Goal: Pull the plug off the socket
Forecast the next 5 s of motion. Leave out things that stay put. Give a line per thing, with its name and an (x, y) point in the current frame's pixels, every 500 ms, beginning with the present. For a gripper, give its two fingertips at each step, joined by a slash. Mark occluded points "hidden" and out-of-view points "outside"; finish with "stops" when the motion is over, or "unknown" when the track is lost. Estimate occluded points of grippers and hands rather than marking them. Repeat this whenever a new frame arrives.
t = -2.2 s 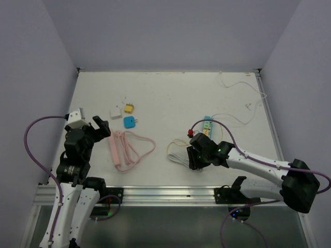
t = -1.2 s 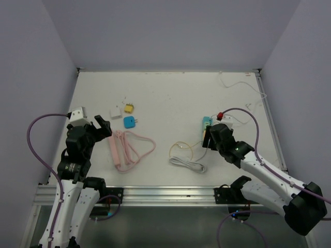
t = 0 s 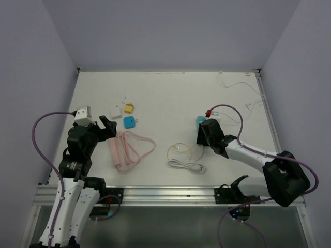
teal power strip: (201, 130) (181, 136) (172, 140) (172, 141) (172, 140) (173, 140) (170, 139) (168, 139) (169, 139) (172, 139) (169, 139)
yellow charger plug with cable: hidden (185, 140) (179, 142) (178, 142) (178, 142) (179, 142) (177, 142) (175, 142) (176, 141) (178, 141) (183, 139)
green charger plug: hidden (183, 132) (175, 135) (174, 135) (175, 135) (176, 135) (174, 135) stops
bundled white power cord: (187, 165) (178, 176) (175, 180) (175, 180) (175, 180) (175, 181) (175, 181) (174, 180) (174, 180) (174, 181) (171, 182)
thin white USB cable: (245, 103) (239, 108) (235, 109) (235, 109) (235, 109) (235, 109) (235, 109) stops
robot's left gripper: (99, 126)/(116, 122) (123, 131)/(135, 126) (148, 135)/(160, 129) (158, 136)/(169, 130) (164, 134)/(169, 131) (165, 132)/(169, 129) (161, 131)/(165, 129) (161, 132)/(165, 129) (160, 132)/(164, 130) (162, 132)/(167, 129) (163, 131)/(167, 128)
robot's right gripper: (198, 138)/(207, 138) (182, 145)/(189, 144) (175, 148)/(182, 146) (174, 148)/(180, 146) (174, 148)/(180, 147) (175, 147)/(184, 145) (174, 146)/(184, 145) (172, 147)/(179, 146) (173, 146)/(176, 145) (177, 145)/(180, 144) (179, 143)/(182, 143)

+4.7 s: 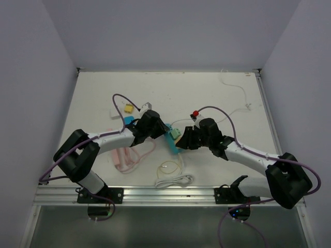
teal power strip: (173, 138) (165, 140) (159, 142) stops
yellow charger plug with cable: (179, 141) (187, 138) (203, 134) (206, 137) (203, 141) (201, 142) (201, 142) hidden hidden (201, 141) (201, 141)
green charger plug: (175, 133) (169, 134) (164, 136) (163, 137) (164, 137) (164, 137) (164, 137) (164, 138) (174, 132) (191, 128) hidden
bundled white power cord: (174, 181) (169, 184) (166, 186) (165, 186) (165, 186) (165, 186) (165, 186) (165, 187) stops
robot's left gripper: (162, 131)/(167, 129) (155, 132)/(160, 130) (151, 131)/(156, 129) (150, 132)/(155, 130) (152, 132)/(157, 130) (152, 132)/(157, 130) stops
robot's right gripper: (177, 144)/(181, 144) (184, 139)/(188, 140) (200, 133)/(204, 134) (207, 136)/(214, 138) (203, 134)/(213, 137) (179, 134)/(189, 136) (163, 138)/(172, 140) (162, 138)/(165, 139) (171, 133)/(174, 134) (188, 128)/(192, 129) (200, 133)/(207, 135)

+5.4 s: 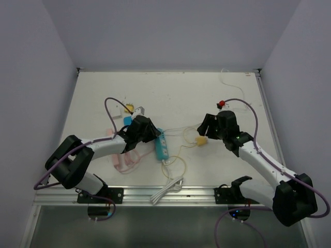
robot's left gripper: (156, 135)/(160, 133) (158, 136)/(162, 134) (158, 136)/(162, 134) (158, 136)/(163, 134) (158, 136)/(162, 134) (153, 144)/(164, 139) (158, 151)/(166, 146) (162, 149)/(166, 146) stops
robot's right gripper: (198, 129)/(208, 131) (191, 133)/(200, 134) (170, 146)/(182, 147) (162, 155)/(173, 155) (161, 155)/(168, 155) (161, 154)/(168, 154) (162, 154)/(168, 154) (162, 155)/(168, 154) (164, 150)/(174, 148) (175, 135)/(183, 134) (167, 133)/(174, 134)

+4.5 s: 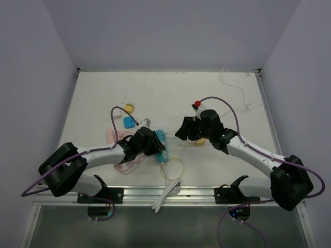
bundled white power cord: (166, 195) (165, 196) (165, 197) (162, 196) (158, 196) (157, 197) (156, 197) (156, 197) (154, 196) (153, 194) (152, 189)
robot's right gripper: (175, 135)/(183, 134) (167, 133)/(174, 134) (169, 138)/(176, 137) (174, 137)/(180, 132) (171, 138)/(175, 134) (168, 138)/(171, 134) (168, 138)/(170, 135) (169, 138)/(170, 137) (171, 137)/(172, 136) (172, 136)/(172, 136) (174, 135)/(174, 135)

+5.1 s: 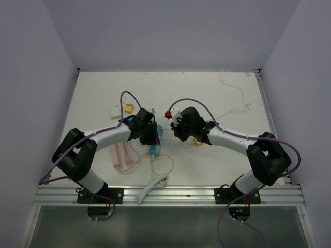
teal power strip: (156, 141) (154, 142) (154, 144) (155, 146) (155, 146) (156, 146) (158, 146) (157, 145) (156, 143) (152, 140) (156, 133)
bundled white power cord: (152, 188) (150, 189) (148, 191) (147, 194) (146, 194) (146, 194) (145, 193) (145, 191) (145, 189) (145, 186) (146, 178)
robot's left gripper: (153, 144)/(158, 143) (148, 142)/(153, 141) (151, 147)/(156, 147) (153, 149)/(158, 149) (154, 149)/(158, 150) (154, 150)/(159, 150) (155, 149)/(159, 150) (154, 149)/(159, 149) (152, 147)/(157, 147) (148, 143)/(153, 142) (151, 138)/(157, 138)
robot's right gripper: (175, 135)/(175, 135) (173, 140)/(177, 134) (166, 135)/(170, 128) (165, 138)/(168, 134) (164, 137)/(166, 134) (165, 136)/(165, 136) (167, 136)/(167, 136) (168, 136)/(169, 136) (173, 137)/(173, 137) (181, 132)/(182, 132) (208, 128)/(211, 128)

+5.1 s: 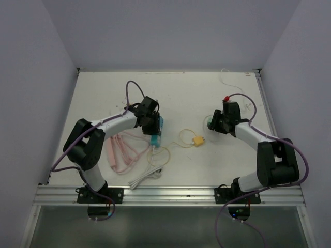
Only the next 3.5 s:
teal power strip: (157, 132) (176, 124) (193, 121) (198, 123) stops
yellow charger plug with cable: (198, 141) (201, 144) (206, 148) (212, 154) stops
bundled white power cord: (146, 176) (158, 162) (168, 153) (173, 153) stops
robot's left gripper: (154, 134)/(160, 134) (173, 119)/(177, 118) (196, 124)/(200, 123) (189, 125)/(200, 122) (158, 102)/(174, 100) (89, 85)/(112, 81) (27, 110)/(51, 100) (25, 117)/(48, 106)
robot's right gripper: (209, 127)/(215, 129) (210, 116)/(224, 121) (215, 117)/(231, 122) (217, 119)/(233, 124) (232, 111)/(252, 117) (270, 113)/(296, 122) (300, 126)/(330, 136) (293, 122)/(323, 130)

